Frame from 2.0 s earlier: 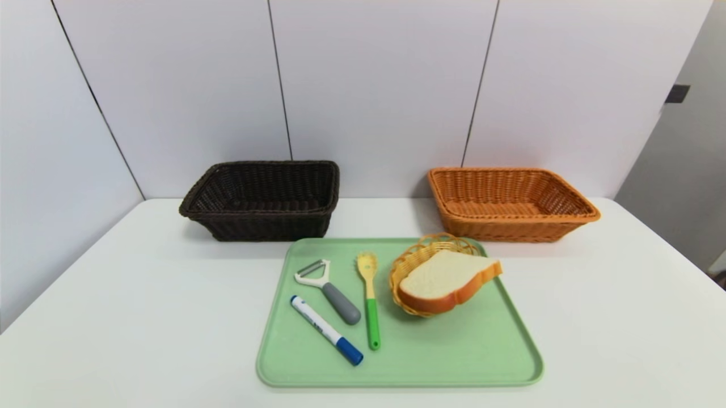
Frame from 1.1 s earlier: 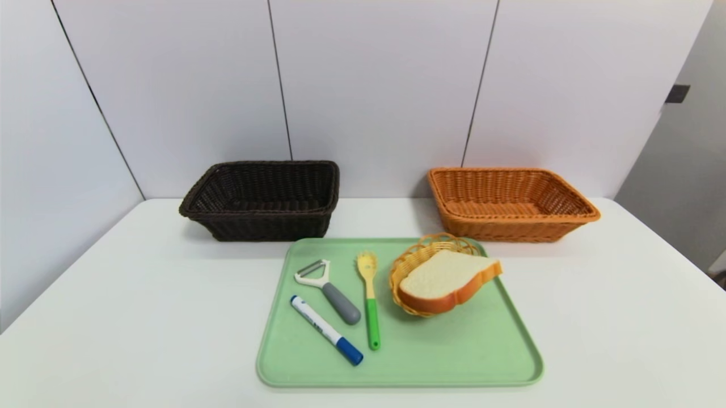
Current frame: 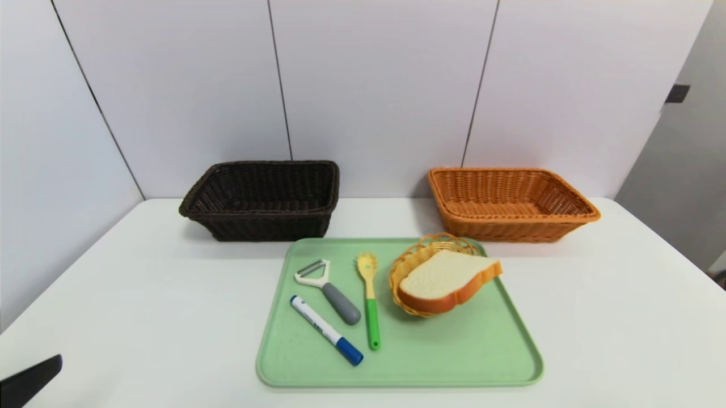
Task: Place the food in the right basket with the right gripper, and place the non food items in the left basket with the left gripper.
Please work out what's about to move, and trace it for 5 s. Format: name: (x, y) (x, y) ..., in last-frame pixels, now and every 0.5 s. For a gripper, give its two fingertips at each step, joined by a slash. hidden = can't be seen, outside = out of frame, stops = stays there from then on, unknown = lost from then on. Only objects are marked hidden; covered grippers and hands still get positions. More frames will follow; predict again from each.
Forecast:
robot's left gripper: outside/(52, 361) (33, 272)/(111, 273) (141, 243)/(206, 243) (203, 248)/(266, 252) (225, 253)/(288, 258) (262, 266)/(328, 266) (265, 259)/(319, 294) (306, 248)/(330, 304) (321, 268)/(313, 337) (315, 291)/(303, 359) (311, 292)/(303, 356)
robot's right gripper: outside outside (625, 229)/(684, 218) (576, 233)/(626, 216) (565, 234)/(616, 220) (552, 239)/(603, 229) (549, 245)/(599, 233) (548, 246)/(598, 234) (547, 252)/(596, 239) (546, 262)/(595, 249) (545, 265)/(592, 252)

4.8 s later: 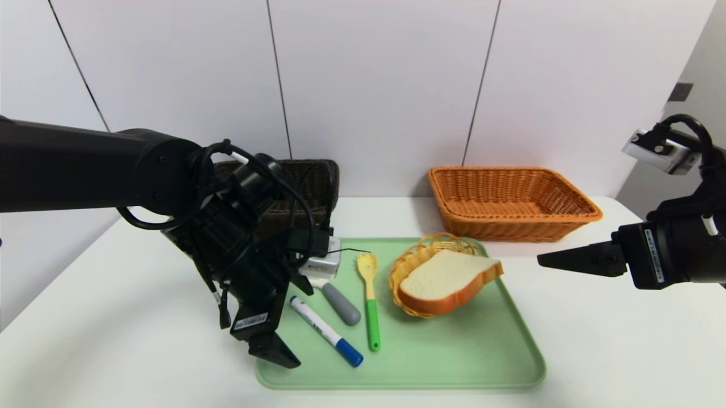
blue and white marker: (327, 331) (327, 331) (327, 331) (327, 331) (327, 331) (326, 325) (324, 311) (322, 271) (297, 206) (272, 164) (257, 165)
grey-handled peeler: (329, 291) (329, 291) (329, 291) (329, 291) (329, 291) (329, 282) (330, 263) (330, 253) stops
green-handled wooden spoon: (370, 299) (370, 299) (370, 299) (370, 299) (370, 299) (372, 295) (378, 288) stops
robot's left gripper: (309, 292)/(299, 358) (318, 291)/(312, 354) (321, 297)/(317, 358) (322, 301)/(320, 360) (324, 302)/(323, 360) (323, 316)/(322, 343) (321, 319)/(321, 324) (319, 271)/(319, 275) (305, 179)/(308, 182) (271, 154)/(274, 156) (255, 161)/(257, 163)
robot's right gripper: (545, 263)/(593, 250) (544, 267)/(592, 253) (544, 270)/(592, 256) (544, 272)/(592, 258) (544, 272)/(592, 258) (545, 272)/(593, 258) (545, 271)/(593, 257) (546, 272)/(593, 257) (550, 278)/(598, 263) (554, 284)/(601, 269) (548, 279)/(596, 265)

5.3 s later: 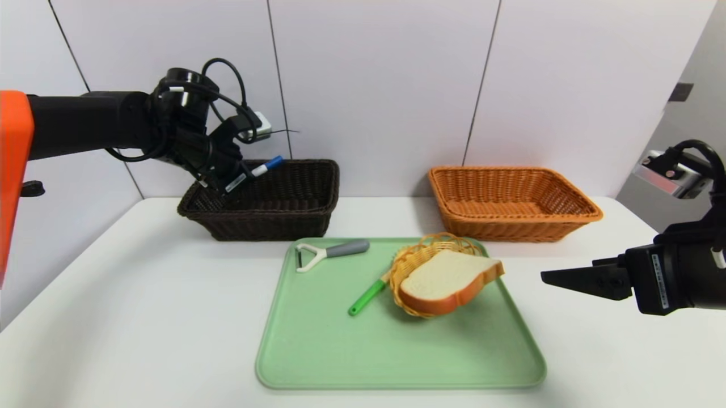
blue and white marker: (253, 173) (255, 183) (256, 189) (259, 201) (261, 209) (261, 209) (261, 209) hidden hidden hidden hidden
robot's left gripper: (251, 172)/(253, 174) (253, 182)/(255, 184) (255, 188)/(256, 191) (251, 185)/(259, 195) (241, 161)/(263, 181) (255, 138)/(293, 154) (318, 173)/(360, 201) (349, 217)/(383, 259) (351, 243)/(375, 286) (336, 244)/(356, 283) (332, 245)/(353, 284)
robot's right gripper: (549, 280)/(596, 266) (549, 280)/(596, 266) (548, 281)/(595, 266) (548, 281)/(596, 267) (548, 281)/(595, 267) (548, 281)/(596, 266) (550, 281)/(598, 267) (556, 281)/(603, 266) (558, 289)/(605, 274) stops

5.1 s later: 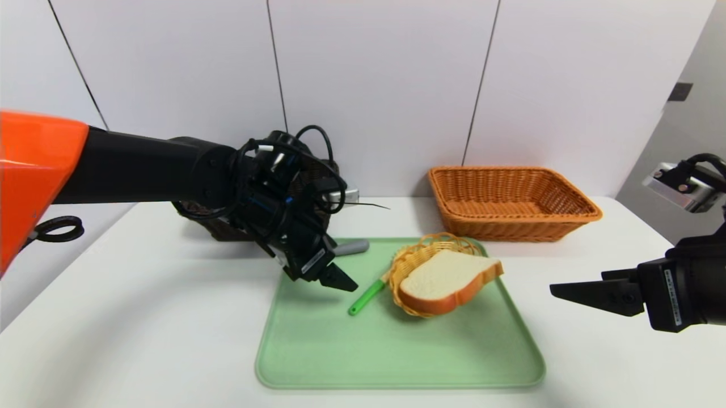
robot's left gripper: (333, 245)/(354, 283) (336, 243)/(361, 277) (335, 242)/(362, 273) (335, 241)/(362, 272) (335, 238)/(363, 266) (335, 241)/(363, 269) (334, 247)/(361, 275) (333, 252)/(360, 281) (331, 251)/(357, 282) (334, 249)/(361, 279) (336, 249)/(364, 279)
robot's right gripper: (558, 292)/(605, 277) (560, 292)/(608, 277) (561, 293)/(609, 278) (563, 298)/(611, 282) (564, 299)/(611, 283) (564, 299)/(612, 283) (564, 299)/(611, 282) (565, 298)/(613, 282) (567, 298)/(615, 281) (569, 303)/(617, 285) (572, 303)/(619, 285)

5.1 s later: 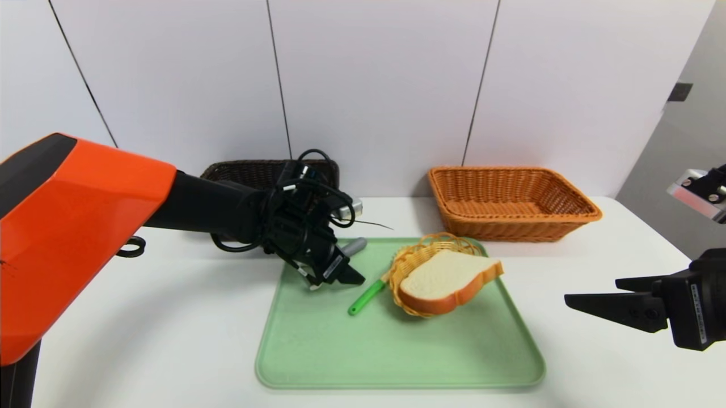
grey-handled peeler: (334, 260) (339, 268) (338, 269) (332, 233) (301, 179) (263, 151) (256, 173) (265, 185) (272, 202) (275, 211) (275, 211)
robot's left gripper: (336, 249)/(363, 279) (344, 258)/(353, 268) (345, 262)/(348, 266) (346, 237)/(350, 241) (309, 167)/(313, 171) (266, 141)/(271, 144) (263, 165)/(266, 170) (270, 181)/(273, 185) (274, 185)/(277, 190) (267, 165)/(283, 188) (277, 145)/(315, 161)

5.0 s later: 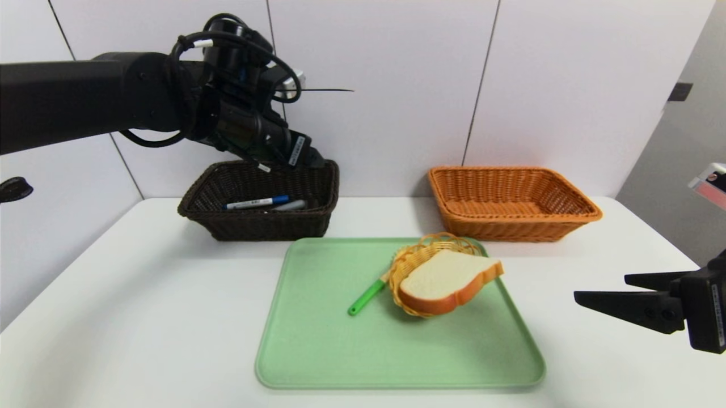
slice of bread: (447, 281) (447, 281) (447, 281) (447, 281) (447, 281) (447, 281) (445, 279) (439, 274) (439, 268) (462, 225) (488, 176)
robot's left gripper: (277, 145)/(315, 161) (307, 164)/(363, 177) (290, 210)/(354, 237) (261, 222)/(327, 258) (258, 228)/(323, 265) (260, 233)/(324, 271) stops
robot's right gripper: (582, 300)/(629, 281) (581, 297)/(628, 278) (556, 268)/(606, 266) (514, 247)/(566, 269) (481, 259)/(527, 292) (455, 259)/(497, 291) (443, 255)/(483, 287) (454, 260)/(472, 275) (466, 265)/(468, 265) (482, 234)/(483, 236) (520, 173)/(521, 174)

